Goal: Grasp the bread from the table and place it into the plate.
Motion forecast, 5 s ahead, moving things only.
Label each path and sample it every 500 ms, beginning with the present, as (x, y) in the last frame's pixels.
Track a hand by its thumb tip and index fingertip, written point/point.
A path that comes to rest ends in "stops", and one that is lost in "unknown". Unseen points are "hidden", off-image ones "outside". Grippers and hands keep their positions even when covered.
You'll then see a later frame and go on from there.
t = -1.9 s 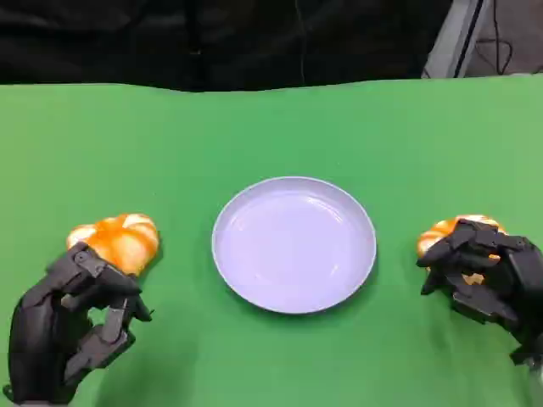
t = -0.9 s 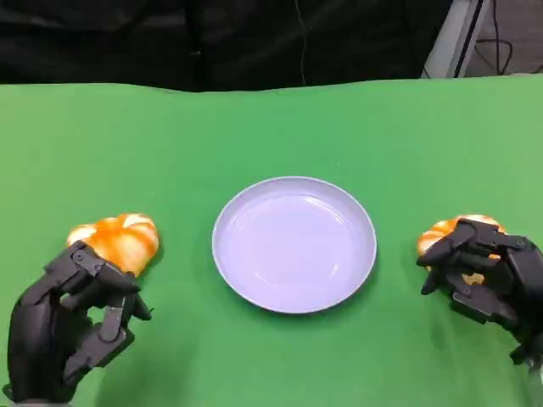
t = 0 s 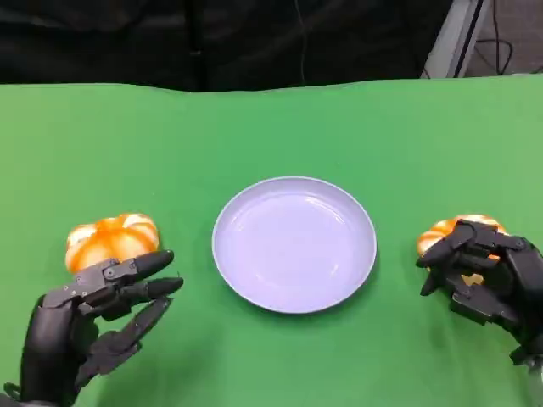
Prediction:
left robot hand: (169, 300)/(172, 255) (168, 307)/(167, 244) (168, 314)/(161, 232) (160, 308)/(147, 220) (148, 293)/(132, 209) (143, 286)/(129, 206) (142, 288)/(131, 210) (144, 287)/(134, 215) (146, 284)/(136, 218) (144, 280)/(135, 218) (143, 277)/(134, 218)

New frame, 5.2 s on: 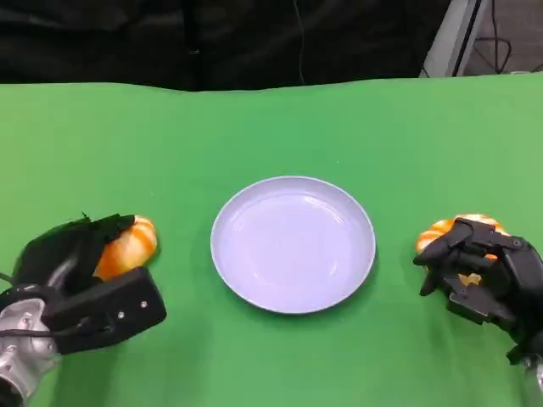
orange striped bread bun: (113, 250) (113, 250) (113, 250) (112, 250) (111, 250) (110, 249) (114, 246) (130, 229) (155, 209) (188, 198) (225, 194)
left robot hand: (143, 276)/(134, 219) (143, 274)/(137, 220) (143, 273)/(139, 222) (141, 271)/(139, 226) (140, 269)/(138, 229) (139, 267)/(136, 230) (141, 271)/(139, 230) (150, 259)/(155, 218) (172, 244)/(179, 201) (203, 236)/(212, 193) (237, 234)/(250, 190)

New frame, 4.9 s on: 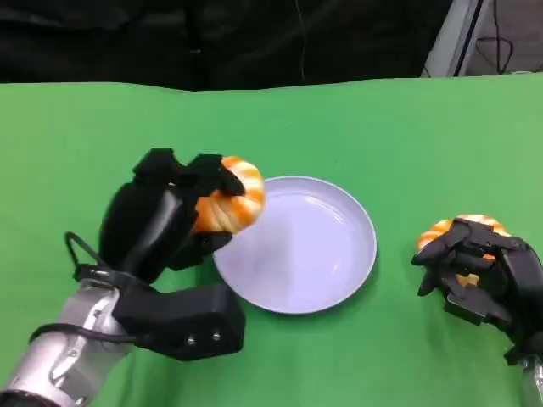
orange striped bread bun: (219, 195) (249, 195) (273, 205) (279, 208) (284, 215) (290, 228) (287, 232) (287, 233) (287, 239) (287, 264) (287, 264)
left robot hand: (231, 236)/(243, 192) (259, 235)/(273, 192) (279, 243)/(296, 201) (285, 245)/(303, 203) (288, 251)/(306, 210) (292, 263)/(318, 220) (289, 266)/(317, 222) (291, 264)/(315, 214) (296, 259)/(311, 204) (302, 250)/(310, 190) (301, 234)/(307, 168)

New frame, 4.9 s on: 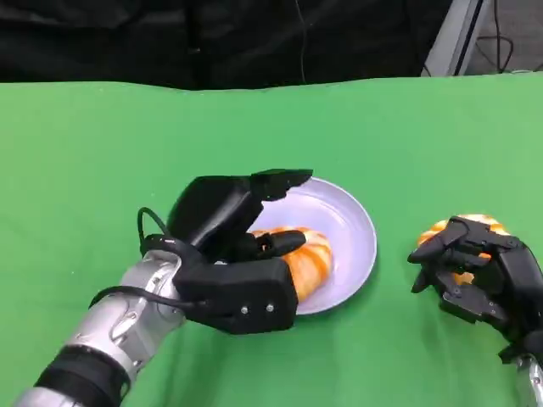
left robot hand: (305, 237)/(311, 173) (287, 220)/(288, 149) (263, 221)/(259, 147) (234, 224)/(225, 149) (196, 231)/(185, 155) (177, 247)/(165, 172) (163, 264)/(151, 191) (156, 271)/(144, 200) (157, 267)/(139, 198) (151, 266)/(139, 211) (145, 274)/(151, 259)

